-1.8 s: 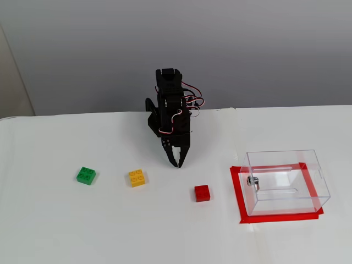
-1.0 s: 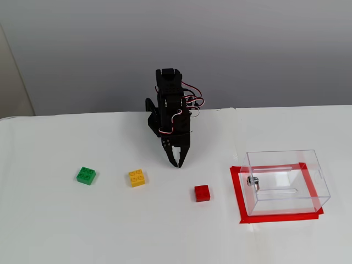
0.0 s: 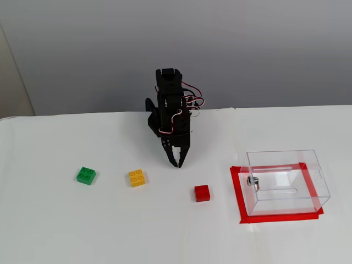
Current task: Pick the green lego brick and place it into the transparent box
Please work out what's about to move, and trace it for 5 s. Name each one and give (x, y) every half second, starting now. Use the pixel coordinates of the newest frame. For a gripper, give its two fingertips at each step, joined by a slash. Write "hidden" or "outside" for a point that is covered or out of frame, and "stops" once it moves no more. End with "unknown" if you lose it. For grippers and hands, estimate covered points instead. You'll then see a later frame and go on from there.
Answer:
black robot gripper: (177, 167)/(180, 167) (177, 167)/(180, 168) (174, 167)/(178, 168) (161, 165)/(165, 167) (136, 165)/(138, 167) (106, 168)/(108, 170) (88, 163)/(102, 172) (71, 160)/(97, 174) (70, 167)/(98, 181) (69, 169)/(97, 183) (73, 172)/(97, 183)

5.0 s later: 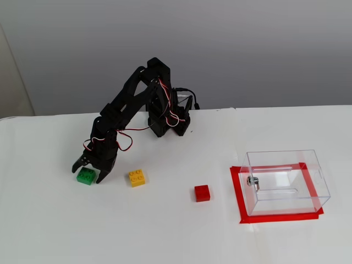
green lego brick: (86, 176) (91, 176) (99, 172) (114, 169) (152, 167) (189, 160) (238, 145) (270, 139) (278, 148) (287, 157) (285, 174)
black robot gripper: (73, 172)/(97, 183) (81, 176)/(97, 183) (89, 173)/(106, 180) (102, 171)/(121, 178) (141, 171)/(162, 173) (177, 167)/(199, 164) (231, 155)/(246, 146) (267, 150)/(276, 138) (275, 159)/(284, 147) (284, 168)/(292, 156) (286, 174)/(294, 159)

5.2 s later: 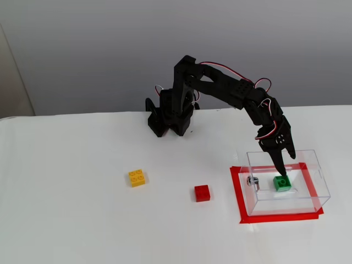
black robot gripper: (285, 176)/(294, 158) (287, 173)/(294, 159) (284, 164)/(287, 162) (254, 159)/(258, 158) (220, 155)/(224, 154) (187, 154)/(191, 155) (171, 158)/(175, 160) (171, 167)/(175, 168) (172, 173)/(175, 173) (172, 173)/(175, 173) (172, 167)/(175, 167)

